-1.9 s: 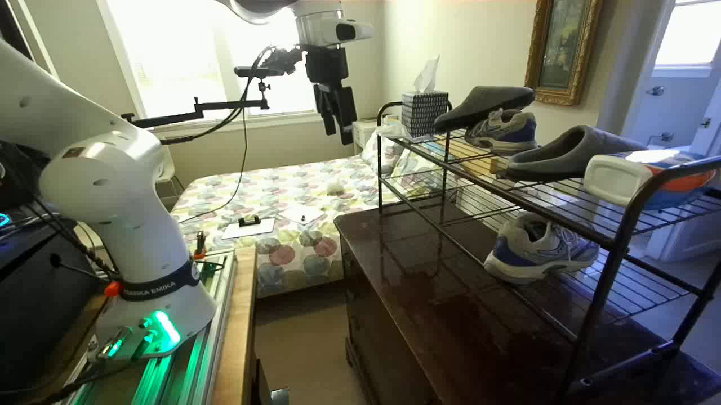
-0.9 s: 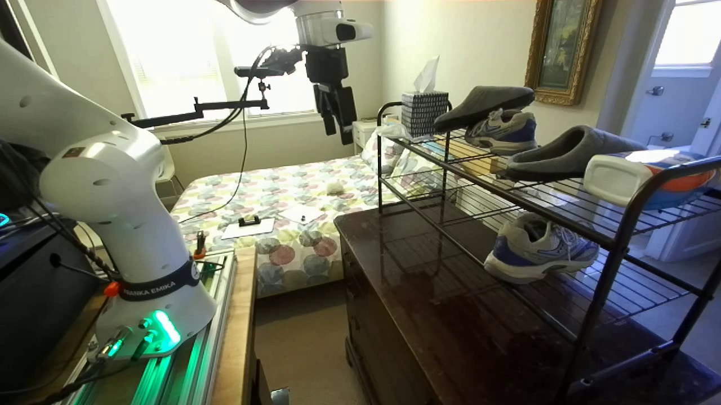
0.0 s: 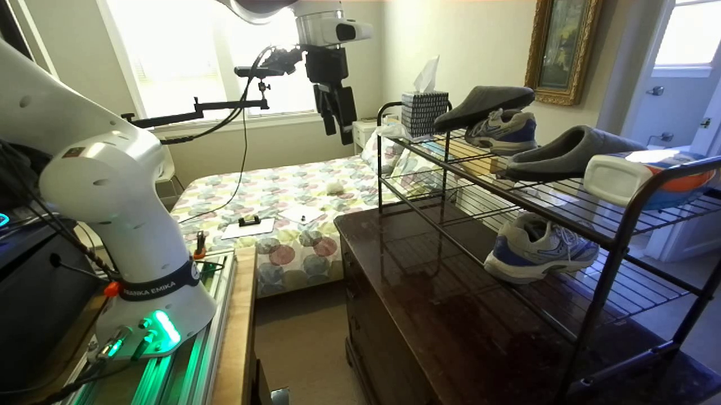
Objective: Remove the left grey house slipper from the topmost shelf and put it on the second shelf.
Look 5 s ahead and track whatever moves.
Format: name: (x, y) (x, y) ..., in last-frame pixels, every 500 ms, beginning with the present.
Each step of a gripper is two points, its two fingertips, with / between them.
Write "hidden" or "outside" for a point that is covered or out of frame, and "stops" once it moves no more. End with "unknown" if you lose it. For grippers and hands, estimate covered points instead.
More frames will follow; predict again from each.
gripper: (349, 143)/(334, 135) (359, 133)/(342, 127) (381, 115)/(364, 110) (393, 105)/(377, 100) (399, 106)/(386, 99) (422, 108)/(417, 94) (450, 86)/(441, 74) (477, 79)/(462, 74) (482, 92)/(468, 91) (489, 95)/(479, 95) (487, 96)/(485, 96)

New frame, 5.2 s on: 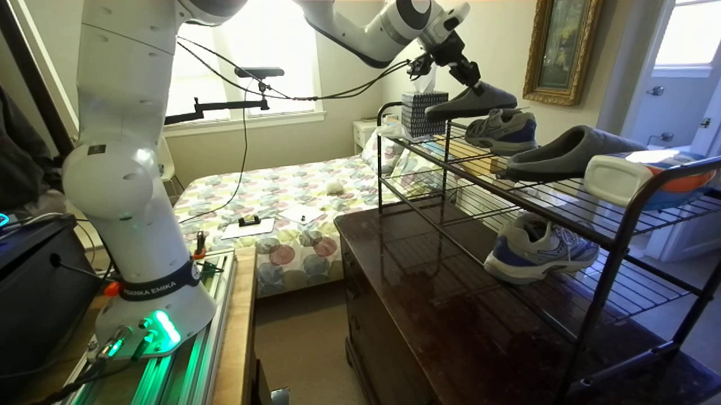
grey house slipper: (472, 101) (450, 89) (402, 106) (364, 133) (359, 144) (365, 149) (368, 165) (373, 183) (381, 180) (380, 185) (388, 185)
gripper: (482, 93)/(481, 93) (464, 74)/(463, 74) (416, 91)/(415, 91) (374, 127)/(373, 126) (371, 145)/(371, 144) (377, 141)/(376, 141) (382, 165)/(381, 164) (382, 181)/(381, 180) (388, 175)/(387, 174) (386, 181)/(385, 180) (391, 178)/(391, 177)

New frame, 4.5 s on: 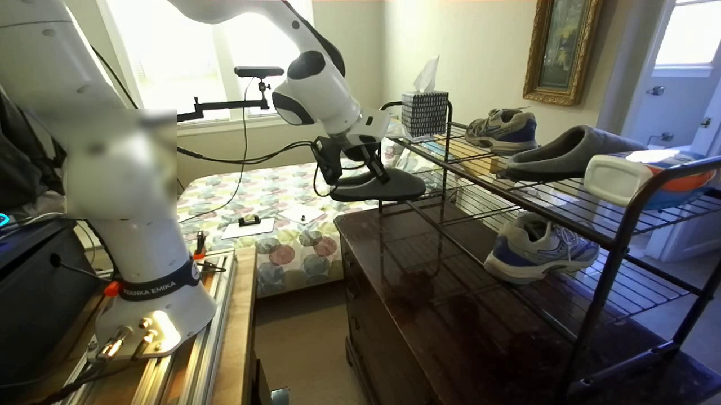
grey house slipper: (380, 186) (388, 185) (397, 185) (407, 186) (423, 194) (429, 197) (414, 197) (415, 196) (419, 195) stops
gripper: (386, 182)/(385, 180) (392, 177)/(391, 176) (400, 178)/(399, 177) (412, 180)/(411, 179) (427, 188)/(426, 187) (435, 191)/(434, 190) (415, 193)/(415, 192) (429, 185)/(428, 184) (427, 182)/(425, 181) (429, 184)/(418, 173) (413, 197)/(397, 182)

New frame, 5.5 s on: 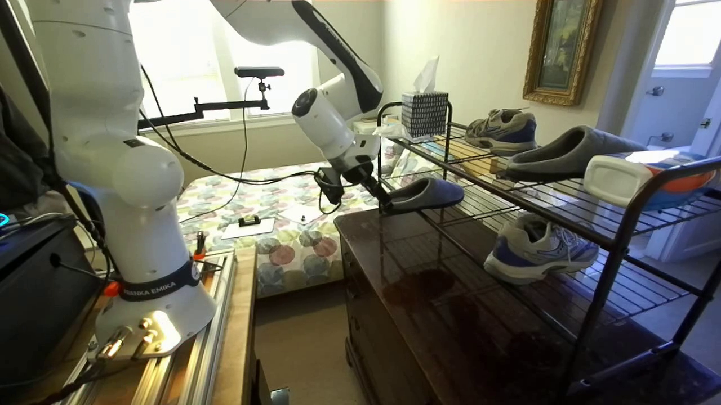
grey house slipper: (422, 195) (422, 195) (422, 195) (422, 195) (423, 194) (426, 192) (426, 188) (431, 185) (443, 187) (453, 192) (449, 192)
gripper: (392, 207)/(377, 193) (362, 225)/(346, 211) (384, 220)/(368, 204) (392, 213)/(377, 197) (399, 209)/(384, 195) (401, 205)/(394, 199) (403, 197)/(402, 196) (410, 193)/(409, 192) (426, 195)/(426, 194) (427, 202)/(425, 196) (419, 209)/(412, 193)

